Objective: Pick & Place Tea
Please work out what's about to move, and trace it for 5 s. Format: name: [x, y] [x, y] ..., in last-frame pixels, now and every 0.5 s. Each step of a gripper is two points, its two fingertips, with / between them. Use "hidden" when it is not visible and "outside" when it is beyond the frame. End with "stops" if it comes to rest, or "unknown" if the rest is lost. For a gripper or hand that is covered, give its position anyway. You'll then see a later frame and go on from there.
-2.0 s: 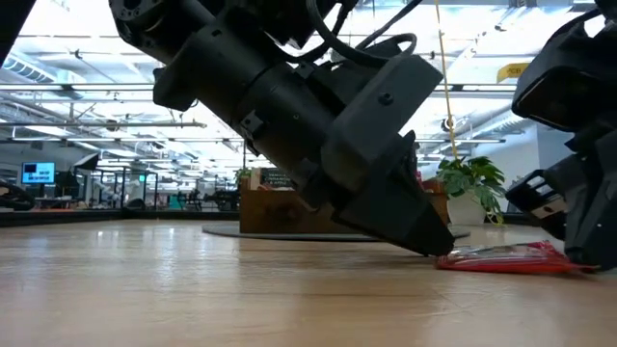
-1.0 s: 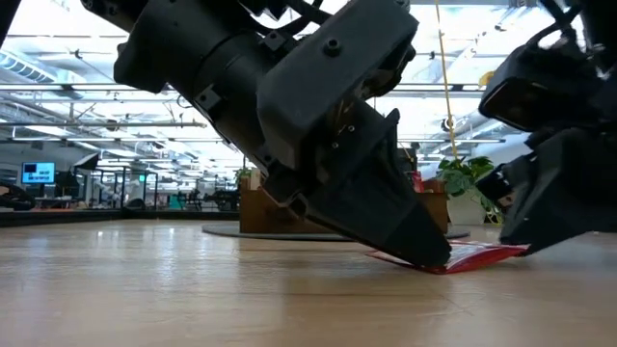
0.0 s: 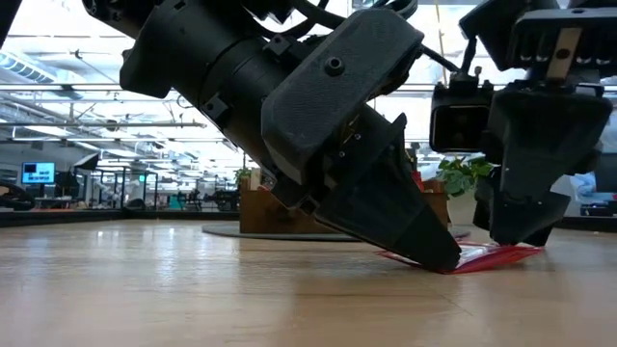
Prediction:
red strawberry tea packet: [461, 256] [461, 256] [461, 252] [461, 242] [477, 185] [504, 96] [523, 85] [485, 92] [500, 99] [460, 139] [443, 147]
robot's left gripper: [404, 328]/[413, 337] [405, 328]/[413, 338] [407, 327]/[416, 337] [415, 314]/[424, 323] [431, 135]/[438, 129] [435, 43]/[449, 26] [441, 71]/[486, 12] [453, 83]/[488, 43] [462, 77]/[463, 76] [434, 112]/[435, 112] [433, 111]/[434, 111]
robot's right gripper: [518, 244]/[509, 275] [539, 301]/[534, 318] [521, 319]/[519, 335] [513, 323]/[508, 328] [488, 266]/[488, 266] [506, 131]/[505, 131] [529, 122]/[528, 121] [489, 121]/[488, 121] [518, 128]/[512, 128] [579, 183]/[524, 181] [490, 116]/[460, 129]

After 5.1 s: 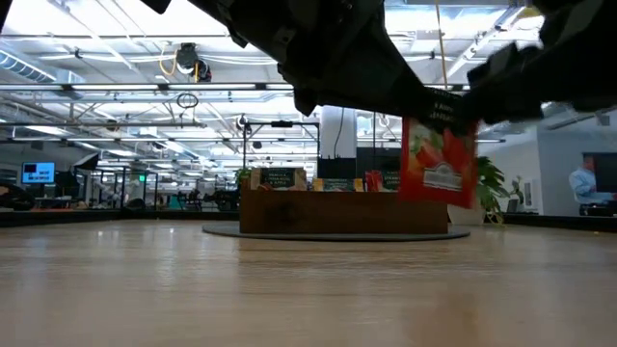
red strawberry tea packet: [440, 147] [448, 155] [448, 163] [438, 171] [422, 161] [404, 135] [402, 176] [400, 189] stops
robot's left gripper: [432, 112]/[433, 112] [428, 119]/[429, 118] [428, 126]/[429, 126] [427, 132]/[432, 130] [367, 162]/[370, 161] [295, 101]/[293, 101] [301, 108]/[297, 109] [288, 126]/[283, 127] [290, 156]/[286, 159] [287, 128]/[287, 128] [212, 75]/[212, 75]
robot's right gripper: [483, 111]/[455, 123] [478, 111]/[450, 119] [467, 129]/[449, 135] [435, 148]/[435, 148] [423, 130]/[423, 130] [402, 113]/[402, 113] [398, 160]/[398, 160] [393, 169]/[393, 169] [404, 183]/[403, 183] [405, 133]/[402, 135] [443, 97]/[442, 97]

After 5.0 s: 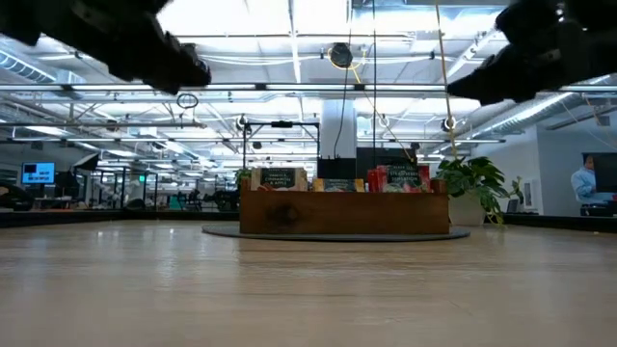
robot's left gripper: [212, 75]/[212, 75] [161, 70]/[161, 70] [144, 95]/[143, 95] [137, 94]/[137, 94] [130, 90]/[130, 90] [136, 95]/[131, 92] stops
robot's right gripper: [443, 97]/[442, 97] [474, 76]/[473, 76] [481, 87]/[481, 87] [488, 84]/[488, 84] [485, 99]/[485, 99] [484, 85]/[484, 85] stops

